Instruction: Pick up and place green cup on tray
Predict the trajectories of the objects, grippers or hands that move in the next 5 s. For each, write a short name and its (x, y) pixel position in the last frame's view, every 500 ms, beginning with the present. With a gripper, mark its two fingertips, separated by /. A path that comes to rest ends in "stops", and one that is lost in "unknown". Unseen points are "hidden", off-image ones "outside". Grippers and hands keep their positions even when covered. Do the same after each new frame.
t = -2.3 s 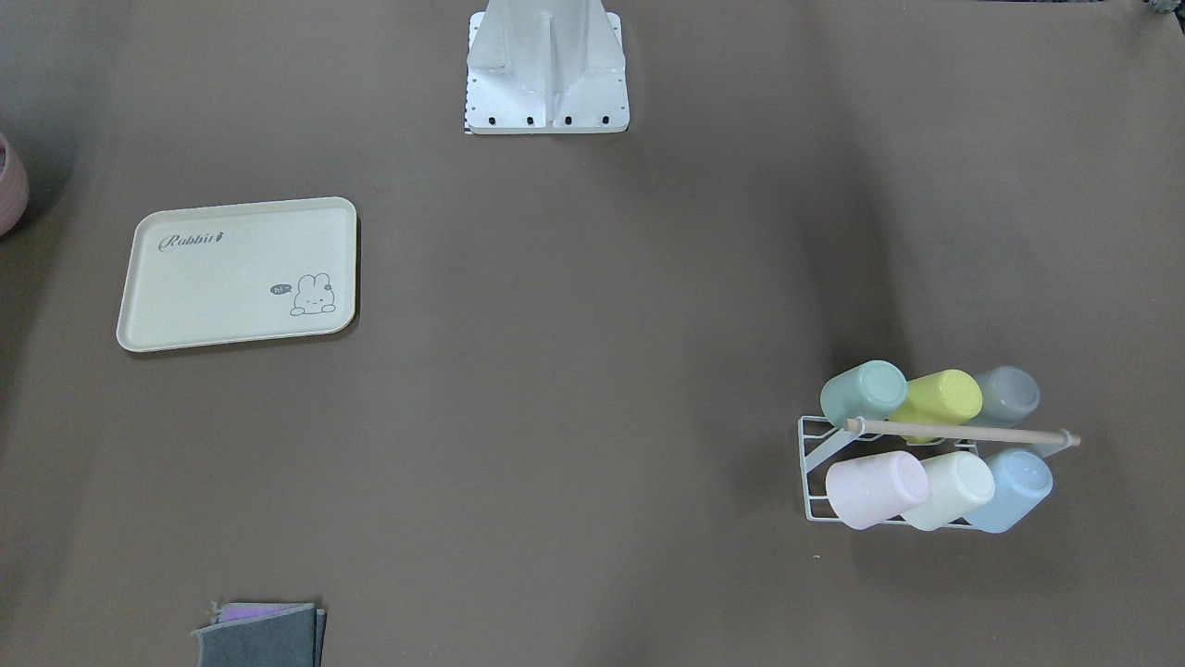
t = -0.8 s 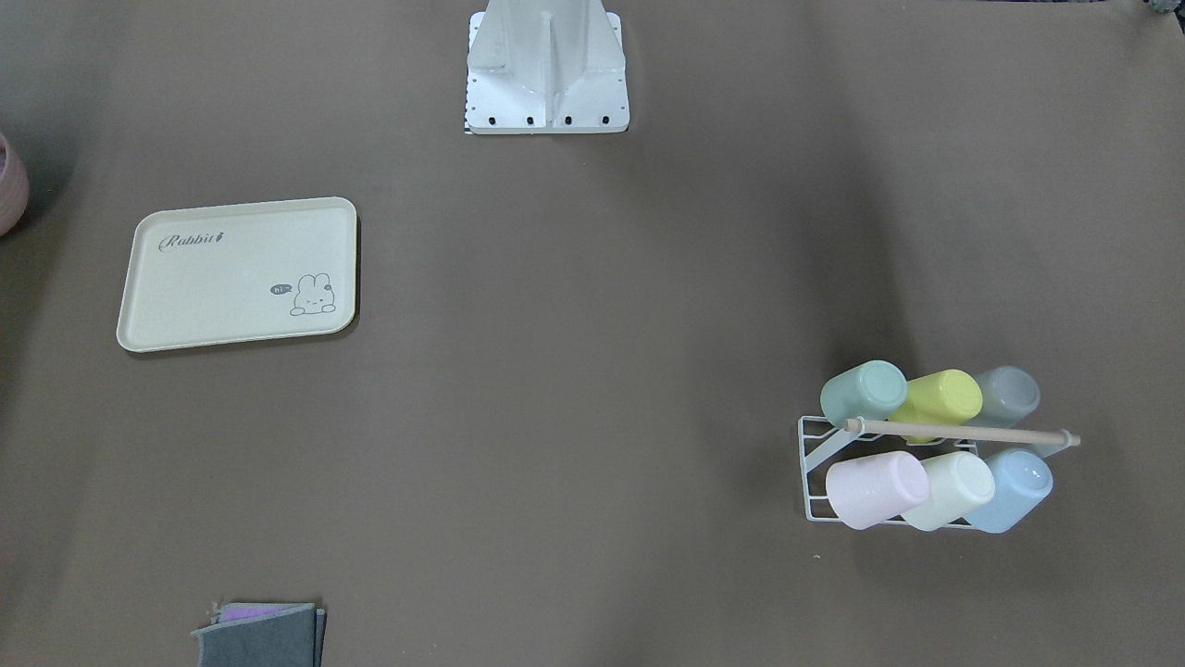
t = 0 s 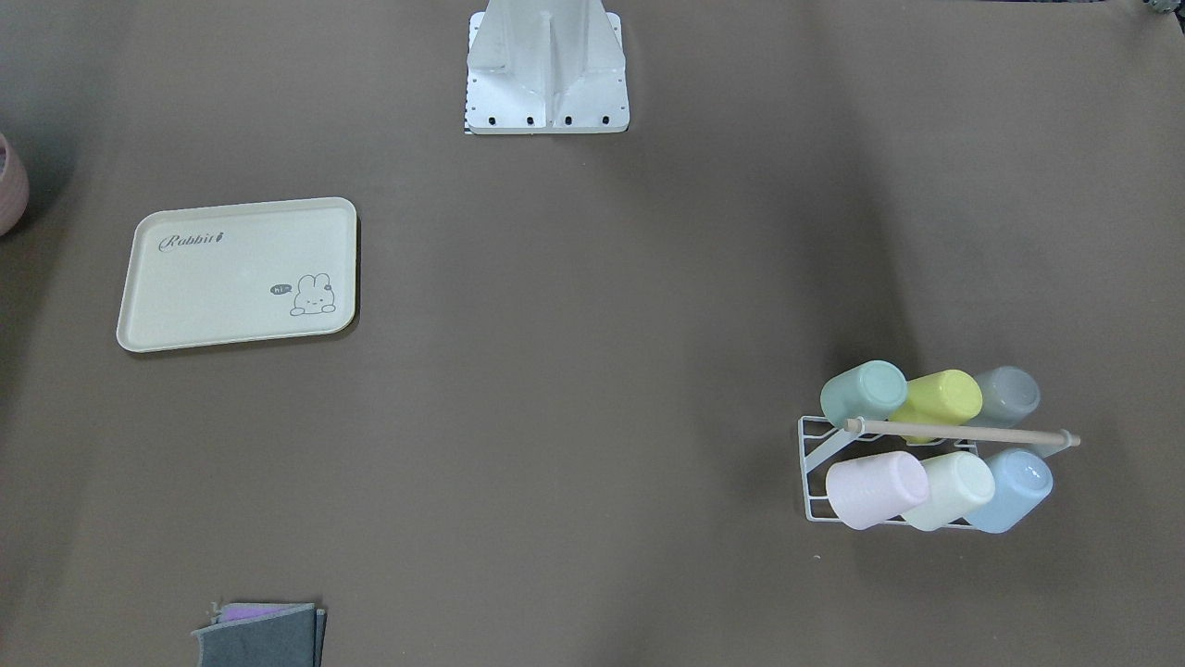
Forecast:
cream rabbit tray: (241, 272) (241, 272) (241, 272) (241, 272) (241, 272) (241, 272) (241, 272) (243, 274) (256, 281) (291, 291) (326, 302)
robot's left gripper: outside outside outside/(1134, 276) (1053, 251)/(981, 256) (888, 242)/(811, 220) (862, 271)/(799, 227) (847, 296)/(815, 255) (853, 316)/(868, 288) (844, 336)/(885, 310) (830, 345)/(882, 317) (821, 367)/(878, 337)
robot's right gripper: outside outside outside outside (67, 270)/(11, 274) (123, 275)/(73, 280) (153, 281)/(110, 288) (153, 284)/(129, 287) (143, 283)/(140, 283) (147, 281)/(144, 281) (168, 285)/(165, 285)

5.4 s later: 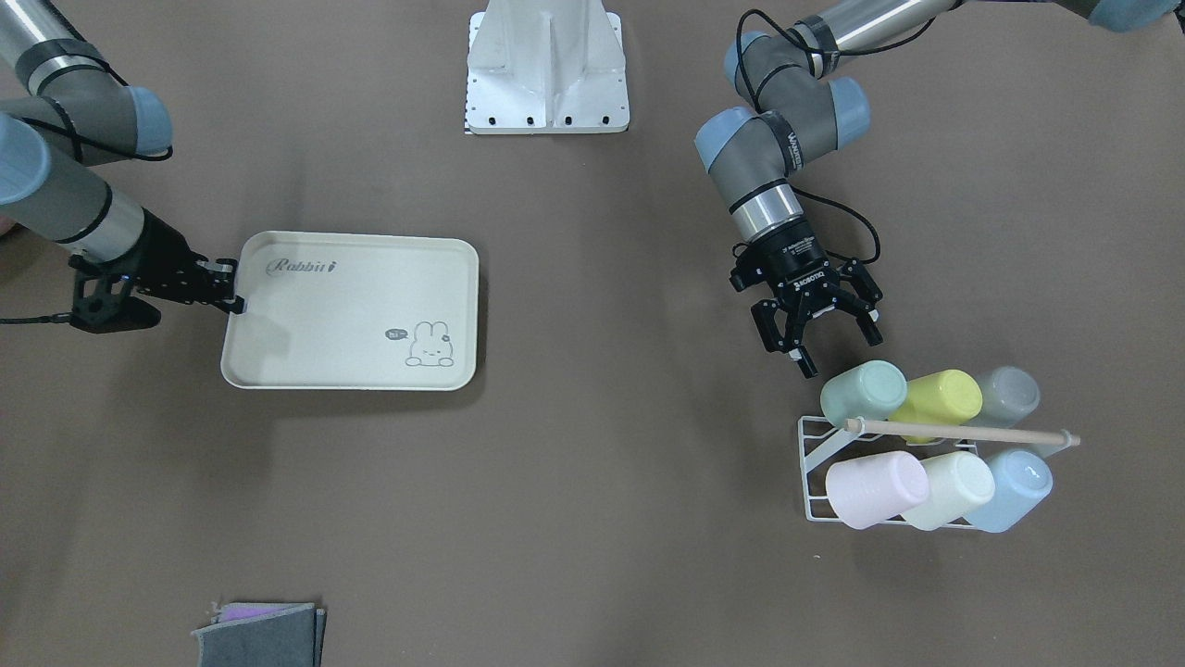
cream rabbit tray: (352, 309) (454, 311) (555, 313) (574, 321) (572, 330) stops
green cup: (863, 393) (864, 393) (866, 393) (866, 393) (867, 393) (870, 392) (873, 391) (886, 388) (897, 380) (896, 359) (855, 347)
robot's left gripper: (816, 378)/(876, 348) (836, 398)/(894, 366) (844, 404)/(903, 371) (834, 410)/(894, 378) (838, 415)/(898, 382) (846, 420)/(906, 386) (860, 423)/(906, 397) (876, 428)/(920, 402) (891, 408)/(937, 384) (890, 388)/(940, 371) (865, 353)/(910, 351)
robot's right gripper: (242, 310)/(239, 310) (380, 313)/(377, 314) (452, 311)/(449, 311) (465, 323)/(461, 324) (459, 329)/(456, 329) (456, 326)/(453, 327) (455, 326)/(452, 326) (459, 326)/(443, 328) (442, 344)/(382, 346) (301, 387)/(224, 389) (52, 366)/outside

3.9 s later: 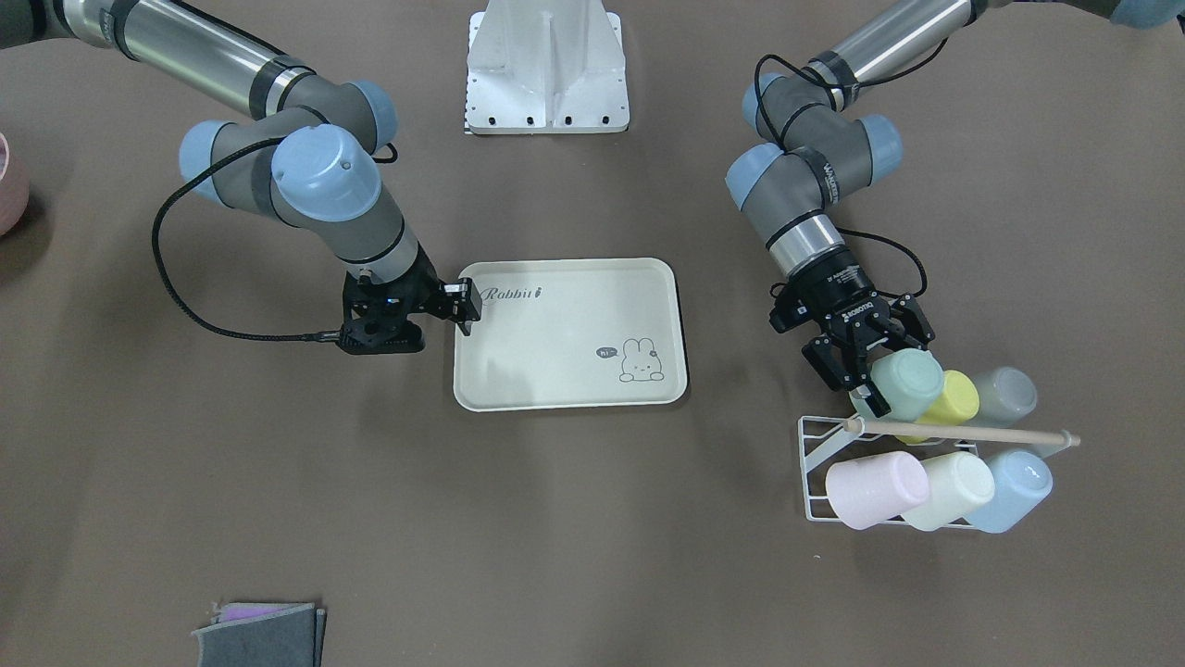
green cup: (898, 385) (896, 365) (887, 347) (778, 348) (670, 349) (566, 349) (552, 330) (539, 313) stops
robot's left gripper: (889, 417)/(934, 392) (892, 394)/(942, 374) (879, 364)/(928, 357) (787, 359)/(807, 366) (644, 379)/(628, 357) (564, 379)/(537, 342) (542, 345)/(514, 304) (546, 344)/(520, 305) (547, 342)/(521, 303) (544, 340)/(519, 301) (541, 338)/(513, 295)
robot's right gripper: (459, 334)/(408, 336) (357, 376)/(284, 379) (122, 384)/(35, 384) outside outside outside stops

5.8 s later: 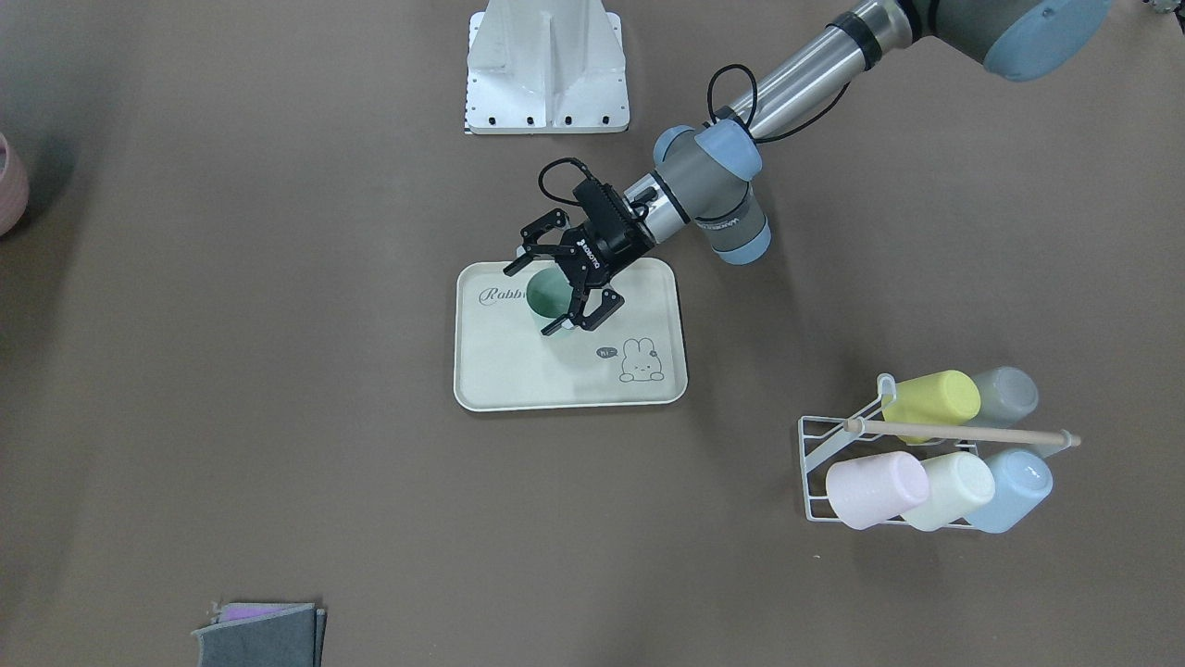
robot's left gripper: (539, 333)/(505, 277) (478, 296)/(440, 236) (519, 332)/(453, 282) (920, 437)/(809, 409) (1183, 422)/(1090, 417) outside outside outside stops

